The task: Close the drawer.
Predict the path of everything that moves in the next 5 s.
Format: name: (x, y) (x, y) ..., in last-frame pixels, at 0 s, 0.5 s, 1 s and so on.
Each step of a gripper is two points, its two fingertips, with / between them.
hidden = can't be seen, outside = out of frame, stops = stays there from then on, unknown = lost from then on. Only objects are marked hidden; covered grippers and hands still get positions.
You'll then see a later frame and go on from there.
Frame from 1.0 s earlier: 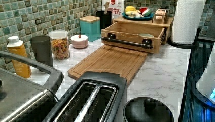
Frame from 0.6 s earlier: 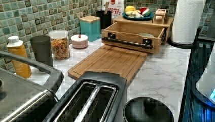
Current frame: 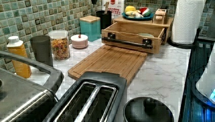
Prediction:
wooden drawer with black handle: (133, 37) (133, 37) (133, 37) (133, 37) (133, 37) (133, 37) (133, 36) (134, 35) (138, 32) (141, 29) (142, 29)
black robot gripper: (94, 4)/(95, 4) (94, 12)/(96, 12) (96, 21)/(98, 21) (102, 34)/(104, 33) (111, 44)/(113, 44) (114, 50)/(117, 50) (117, 49)/(120, 49) (121, 45)/(123, 45) (125, 41)/(127, 41) (130, 37)/(132, 37) (131, 36)/(133, 36)

